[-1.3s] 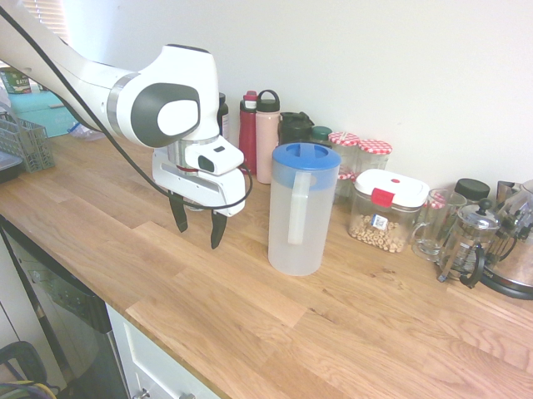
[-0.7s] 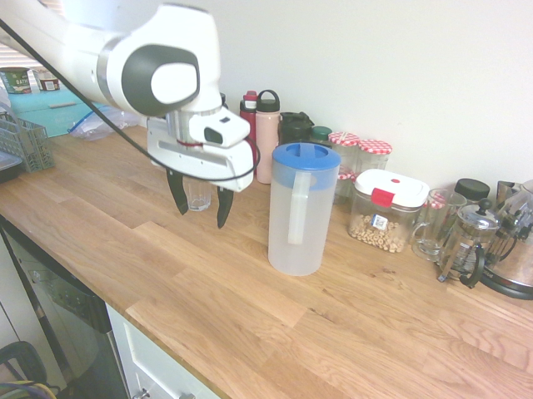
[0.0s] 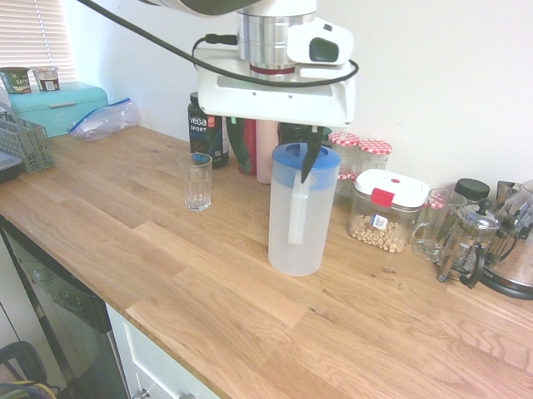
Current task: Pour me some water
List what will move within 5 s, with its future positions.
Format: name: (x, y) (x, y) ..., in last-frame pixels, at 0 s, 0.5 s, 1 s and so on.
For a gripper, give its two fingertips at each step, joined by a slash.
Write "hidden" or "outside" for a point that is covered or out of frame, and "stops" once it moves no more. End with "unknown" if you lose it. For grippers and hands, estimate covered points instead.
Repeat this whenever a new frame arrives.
translucent pitcher with blue lid: (302, 209) (302, 209) (303, 208) (304, 206) (304, 205) (301, 200) (281, 186) (251, 174) (218, 171) (204, 178) (204, 181)
gripper: (295, 177)/(245, 170) (331, 203)/(282, 194) (330, 212)/(284, 203) (318, 206)/(285, 201) (307, 206)/(294, 203) (302, 205)/(299, 204) (285, 177)/(281, 176) (257, 154)/(253, 155) (219, 146)/(216, 147) (208, 149)/(204, 150) (203, 150)/(200, 152)

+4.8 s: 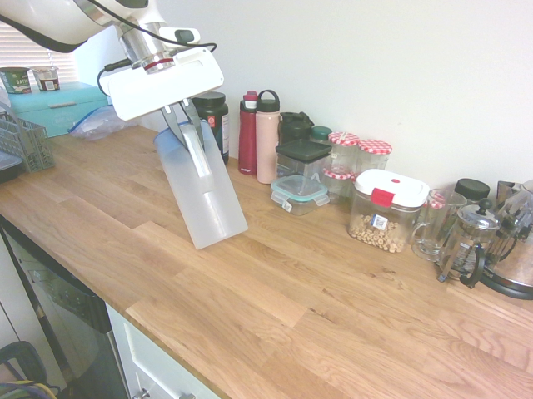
translucent pitcher with blue lid: (200, 183) (210, 179) (212, 184) (232, 179) (252, 173) (274, 171) (318, 203) (342, 224) (341, 230) stops
gripper: (201, 151)/(197, 153) (212, 144)/(209, 146) (226, 147)/(223, 148) (230, 142)/(227, 144) (251, 133)/(247, 134) (303, 154)/(299, 154) (366, 200)/(361, 201) (369, 222)/(364, 222) (361, 232)/(356, 232) (365, 234)/(346, 234) (314, 251)/(279, 236)

